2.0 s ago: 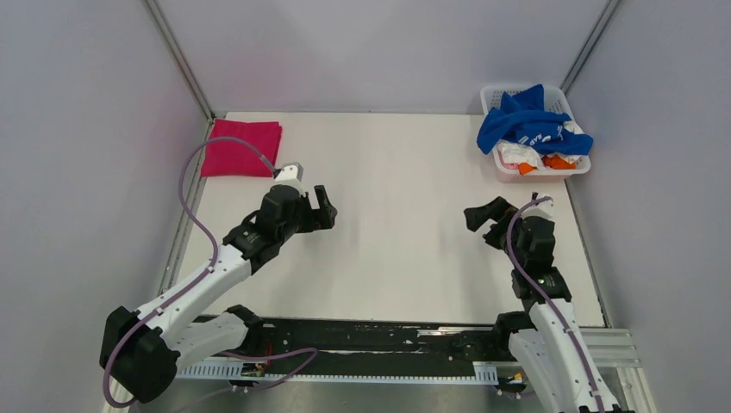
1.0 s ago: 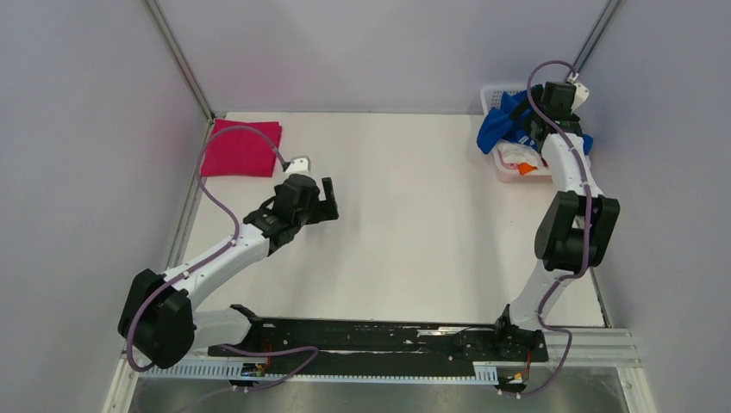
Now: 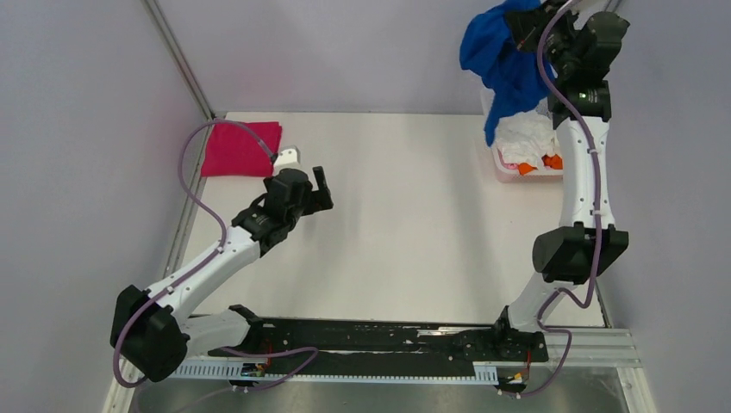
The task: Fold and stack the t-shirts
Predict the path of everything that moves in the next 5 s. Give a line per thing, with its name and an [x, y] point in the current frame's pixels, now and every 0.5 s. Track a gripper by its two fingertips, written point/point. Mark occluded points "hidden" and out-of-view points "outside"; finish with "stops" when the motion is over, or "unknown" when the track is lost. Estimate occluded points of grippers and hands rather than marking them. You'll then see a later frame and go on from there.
blue t-shirt: [511, 63] [390, 147] [395, 208] [397, 208] [397, 208] [397, 208] [397, 208] [392, 203] [394, 165] [388, 175] [387, 225]
robot's left gripper: [297, 197]/[328, 191] [269, 215]/[302, 205] [270, 232]/[301, 221] [294, 225]/[320, 213] [311, 201]/[330, 189] [327, 192]/[340, 187] [332, 190]/[332, 190] [325, 179]/[325, 179] [276, 101]/[276, 101] [185, 82]/[185, 82] [195, 71]/[195, 71]
robot's right gripper: [508, 14]/[510, 14] [394, 100]/[394, 99] [457, 185]/[489, 190] [468, 206]/[498, 222] [477, 211]/[503, 232] [477, 216]/[501, 238] [471, 218]/[490, 236] [475, 205]/[476, 206] [540, 125]/[541, 126] [623, 128]/[624, 128] [597, 114]/[598, 113]

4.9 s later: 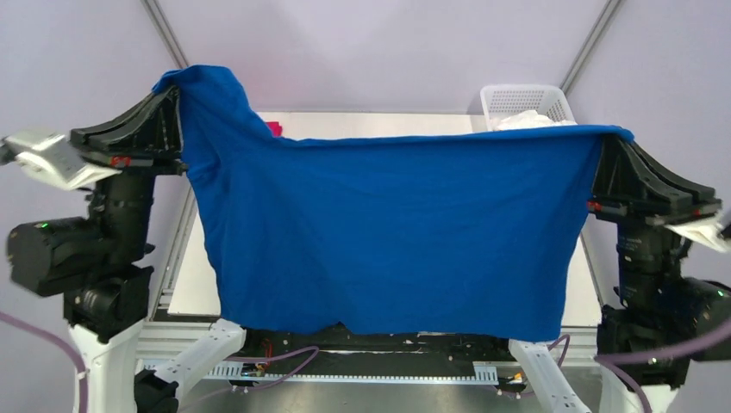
blue t-shirt: [386, 225] [392, 228] [392, 236] [391, 234] [387, 223] [382, 199] [382, 199] [382, 199] [383, 197] [391, 191] [391, 191]
robot's left gripper: [178, 77]/[178, 77] [289, 116]/[296, 116] [288, 128]/[317, 126] [315, 208]/[341, 201] [309, 187]/[334, 176] [304, 162]/[328, 153] [305, 188]/[334, 183] [307, 283]/[336, 286] [323, 290]/[323, 290] [339, 216]/[342, 215] [322, 200]/[348, 190]
robot's right gripper: [610, 122]/[611, 122] [507, 141]/[510, 142] [473, 130]/[504, 140] [454, 191]/[481, 204] [449, 199]/[474, 215] [448, 173]/[473, 189] [451, 175]/[478, 190] [450, 194]/[477, 209] [451, 198]/[478, 213] [452, 203]/[480, 218] [454, 204]/[482, 218]

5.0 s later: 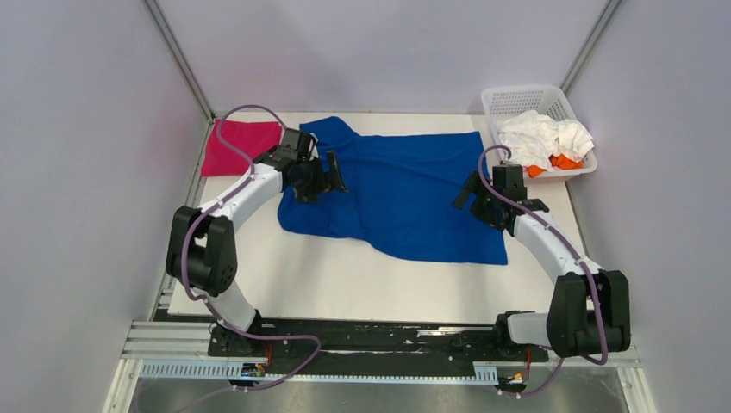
blue t-shirt: [391, 191] [391, 191] [391, 191] [391, 191] [391, 191] [388, 201] [384, 212] [383, 218] [383, 218] [384, 202] [385, 183]
robot's left gripper: [321, 200]/[347, 191] [326, 220]/[352, 215] [337, 223]/[362, 219] [340, 225]/[352, 223] [342, 233]/[344, 233] [337, 260]/[338, 259] [328, 319]/[342, 317] [338, 269]/[372, 268] [308, 221]/[336, 212] [312, 196]/[337, 184] [305, 171]/[331, 162]
robot's right gripper: [454, 204]/[483, 218] [459, 208]/[488, 223] [460, 208]/[488, 223] [460, 208]/[489, 223] [460, 208]/[489, 223] [458, 212]/[487, 227] [452, 222]/[480, 238] [450, 222]/[477, 237] [439, 225]/[468, 238] [446, 201]/[473, 215] [445, 187]/[475, 197]

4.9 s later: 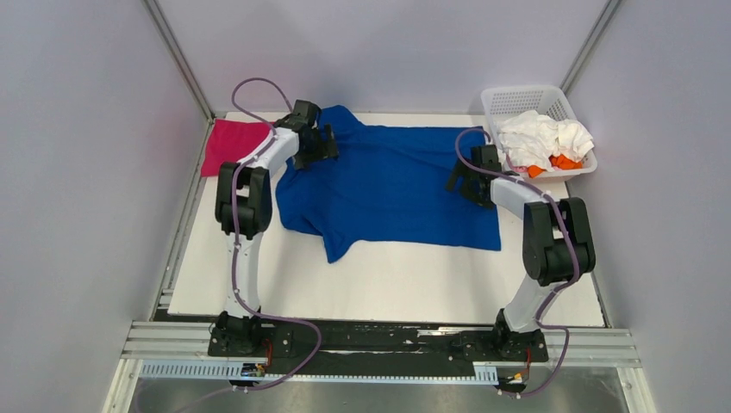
blue t-shirt: [385, 183] [385, 183] [385, 183] [382, 187] [378, 190] stops
robot's left gripper: [310, 168]/[335, 159] [287, 198]/[315, 185] [302, 196]/[325, 183] [303, 195]/[327, 181] [302, 195]/[326, 181] [294, 205]/[321, 193] [284, 286]/[307, 276] [290, 281]/[305, 272] [301, 268]/[305, 266] [306, 264]/[306, 264] [302, 288]/[302, 288]
robot's right gripper: [449, 189]/[477, 202] [357, 224]/[379, 210] [318, 256]/[329, 242] [334, 252]/[335, 252] [336, 289]/[341, 262] [397, 207]/[426, 203] [464, 215]/[490, 235] [466, 220]/[492, 241] [468, 221]/[494, 242] [469, 238]/[495, 260] [476, 250]/[496, 272]

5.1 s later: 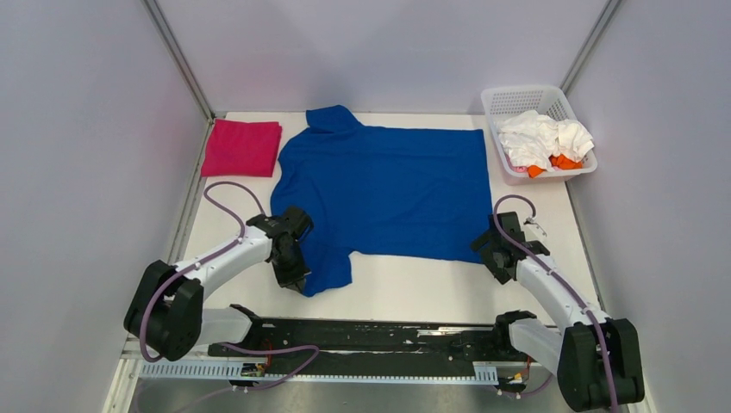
blue t-shirt: [375, 196] [375, 195] [379, 190] [379, 184] [379, 173] [379, 169] [379, 167] [379, 167] [379, 170] [381, 209] [377, 238]
robot's left gripper: [302, 290]/[302, 290] [305, 287]/[305, 287] [324, 257]/[324, 257] [325, 209]/[325, 209] [311, 175]/[311, 175] [310, 152]/[310, 152] [301, 145]/[322, 134] [304, 168]/[327, 156] [315, 184]/[338, 173] [313, 231]/[340, 222] [304, 265]/[333, 254]
robot's right gripper: [476, 250]/[493, 270] [483, 252]/[487, 257] [479, 245]/[479, 245] [477, 221]/[478, 221] [484, 202]/[484, 202] [483, 188]/[483, 188] [477, 173]/[486, 179] [444, 171]/[471, 186] [434, 191]/[461, 204] [442, 235]/[470, 251] [441, 257]/[468, 276]

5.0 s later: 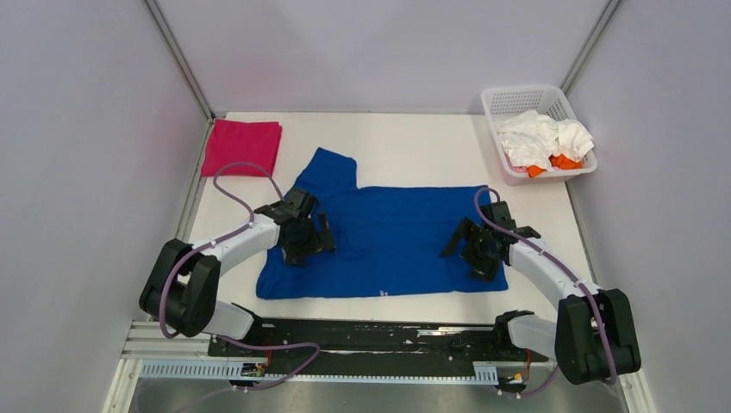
robot's left gripper: [305, 263]/[333, 252] [306, 234]/[335, 223] [298, 151]/[327, 147] [306, 156]/[328, 156] [312, 157]/[324, 157] [321, 158]/[321, 158] [319, 160]/[319, 160] [320, 159]/[320, 159] [319, 159]/[319, 159] [321, 161]/[321, 161] [325, 177]/[325, 177]
robot's right gripper: [441, 256]/[468, 275] [442, 231]/[470, 247] [453, 193]/[481, 208] [454, 194]/[482, 210] [455, 195]/[483, 211] [461, 194]/[489, 210] [465, 173]/[492, 185] [466, 183]/[489, 191] [475, 191]/[485, 195] [476, 192]/[477, 192] [476, 200]/[476, 201]

